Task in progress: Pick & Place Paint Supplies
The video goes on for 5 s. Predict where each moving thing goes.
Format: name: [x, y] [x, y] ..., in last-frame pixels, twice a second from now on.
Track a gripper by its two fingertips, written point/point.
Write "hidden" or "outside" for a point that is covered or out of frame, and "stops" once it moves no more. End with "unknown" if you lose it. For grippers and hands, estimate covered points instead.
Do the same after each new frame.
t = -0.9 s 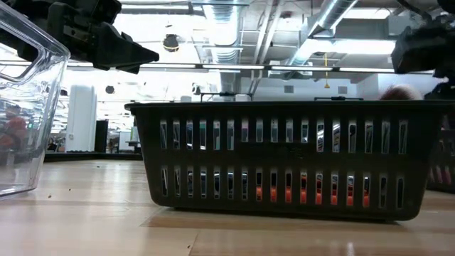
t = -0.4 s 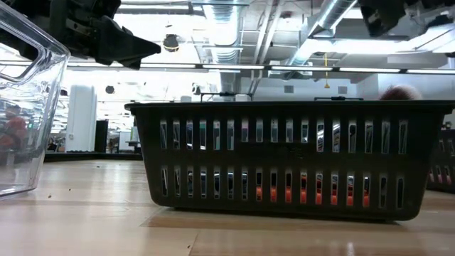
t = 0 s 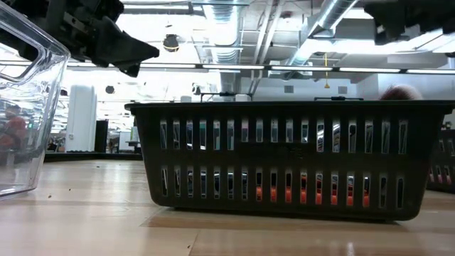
robot's left gripper: [157, 51]/[157, 51] [160, 21]/[159, 21] [144, 50]/[144, 50] [122, 34]/[122, 34] [119, 43]/[119, 42] [120, 46]/[120, 46] [118, 52]/[118, 52] stops
robot's right gripper: outside/[368, 4] [396, 19]/[380, 28] [381, 29]/[372, 36] [370, 54]/[364, 60] [367, 58]/[362, 62] [354, 64]/[351, 67] [366, 68]/[359, 73] [364, 66]/[357, 70] [365, 52]/[358, 57] [362, 58]/[356, 62] [362, 58]/[356, 62]

